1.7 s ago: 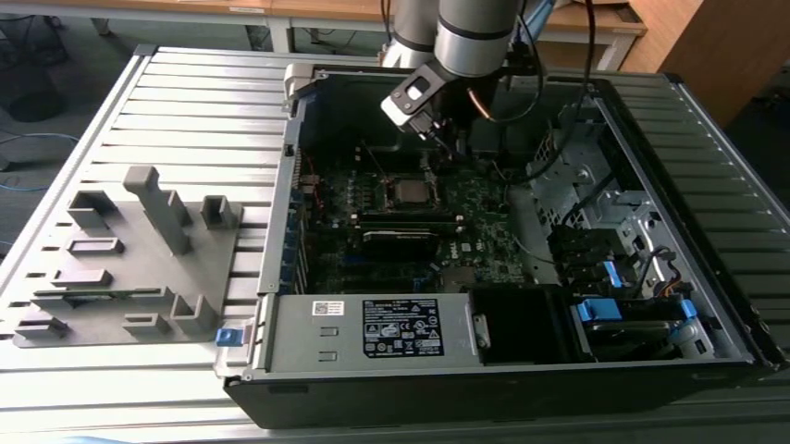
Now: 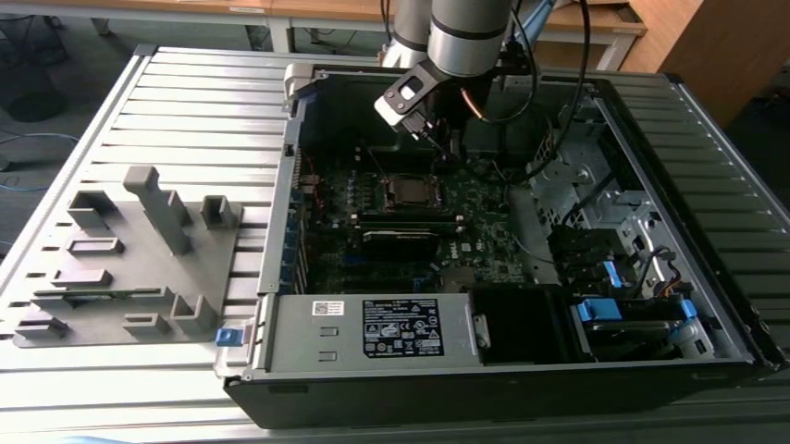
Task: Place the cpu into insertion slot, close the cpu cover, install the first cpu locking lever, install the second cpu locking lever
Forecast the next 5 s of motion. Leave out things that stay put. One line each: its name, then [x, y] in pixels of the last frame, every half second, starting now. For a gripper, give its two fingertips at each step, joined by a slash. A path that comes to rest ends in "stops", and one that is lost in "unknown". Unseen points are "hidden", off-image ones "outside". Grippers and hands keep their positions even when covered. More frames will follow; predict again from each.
gripper: [442, 170]/[442, 170] [435, 171]/[435, 171] [431, 171]/[431, 171] [425, 172]/[425, 172] stops

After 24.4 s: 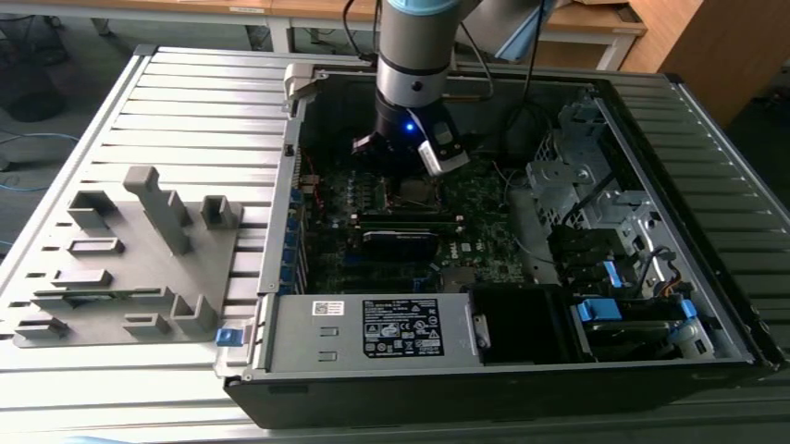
gripper: [399, 187]/[398, 187] [398, 189]/[398, 189] [398, 189]/[398, 189] [398, 188]/[398, 188] [399, 185]/[398, 185] [399, 180]/[399, 180] [399, 177]/[399, 177] [399, 177]/[399, 177] [402, 177]/[402, 177] [409, 177]/[408, 177] [416, 177]/[416, 177]

